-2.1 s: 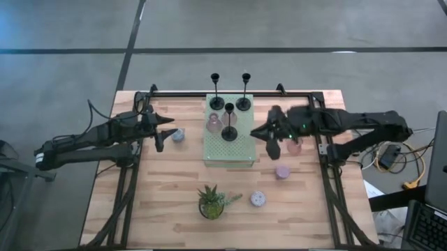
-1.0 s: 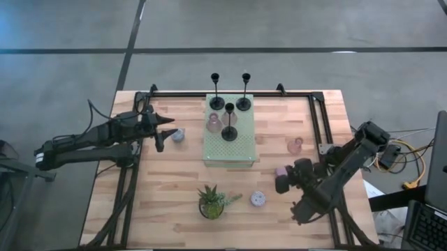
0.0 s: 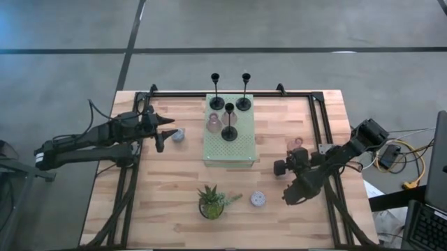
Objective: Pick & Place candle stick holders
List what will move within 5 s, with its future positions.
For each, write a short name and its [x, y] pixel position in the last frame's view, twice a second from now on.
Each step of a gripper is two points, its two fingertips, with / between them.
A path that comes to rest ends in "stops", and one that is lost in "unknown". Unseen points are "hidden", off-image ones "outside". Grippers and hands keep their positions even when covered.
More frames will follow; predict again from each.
pink glass candlestick holder: [295, 146] [295, 146] [295, 146] [293, 145] [290, 142] [286, 143] [289, 138] [290, 132] [282, 128] [266, 125] [252, 123]
robot's right gripper: [287, 152]/[288, 152] [286, 157]/[293, 156] [289, 153]/[300, 150] [286, 143]/[296, 141] [286, 138]/[292, 137] [284, 140]/[288, 139] [286, 135]/[290, 134] [289, 127]/[293, 124] [282, 129]/[285, 125] [266, 123]/[269, 119] [249, 119]/[251, 115]

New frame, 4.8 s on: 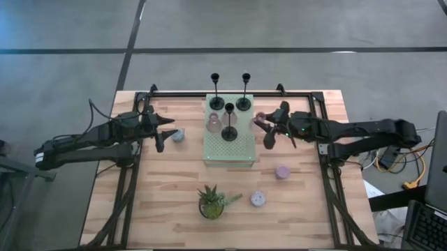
pink glass candlestick holder: [257, 123] [248, 123] stops
robot's right gripper: [255, 120]/[258, 116] [244, 119]/[246, 115] [242, 119]/[245, 115] [242, 120]/[244, 116] [242, 121]/[245, 116] [241, 122]/[244, 117] [240, 123]/[244, 115] [240, 121]/[246, 109] [253, 114]/[258, 103] [282, 129]/[287, 120] [279, 143]/[289, 129]

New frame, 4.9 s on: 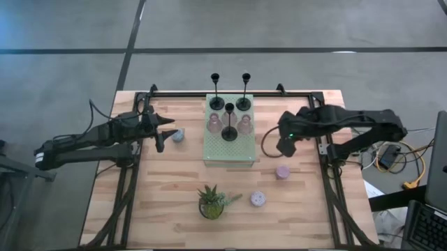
robot's right gripper: [280, 140]/[289, 126] [277, 159]/[288, 147] [275, 169]/[288, 159] [276, 179]/[288, 168] [272, 181]/[284, 170] [274, 179]/[283, 172] [274, 176]/[284, 168] [266, 164]/[275, 156] [251, 158]/[261, 150] [242, 156]/[252, 148] [240, 153]/[250, 145]

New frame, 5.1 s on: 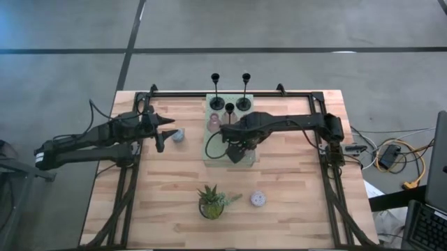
robot's right gripper: [240, 152]/[250, 144] [237, 151]/[249, 141] [238, 149]/[250, 139] [240, 145]/[252, 135] [250, 150]/[262, 140] [250, 156]/[261, 145] [247, 154]/[256, 146] [245, 149]/[252, 142] [255, 152]/[263, 145] [260, 173]/[268, 168] [256, 194]/[266, 188]

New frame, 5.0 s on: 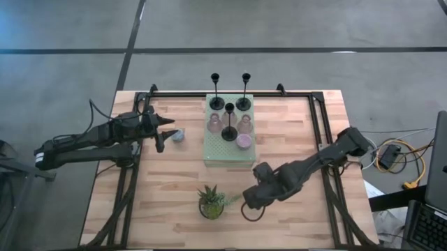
robot's right gripper: [256, 194]/[266, 188] [251, 202]/[267, 193] [249, 203]/[265, 194] [248, 205]/[263, 195] [251, 207]/[265, 197] [248, 206]/[263, 196] [249, 206]/[264, 197] [251, 204]/[261, 197] [247, 203]/[259, 196] [234, 184]/[244, 176] [231, 161]/[242, 153]

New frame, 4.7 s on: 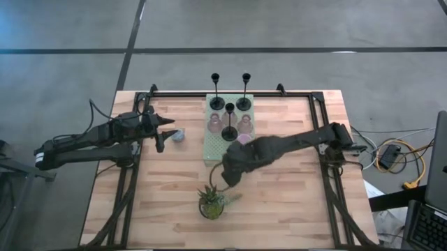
robot's right gripper: [232, 173]/[242, 164] [228, 157]/[240, 150] [224, 154]/[236, 149] [221, 154]/[234, 150] [222, 153]/[235, 149] [222, 152]/[236, 148] [221, 151]/[237, 146] [221, 148]/[237, 143] [221, 143]/[236, 137] [237, 133]/[250, 121] [280, 115]/[285, 104]

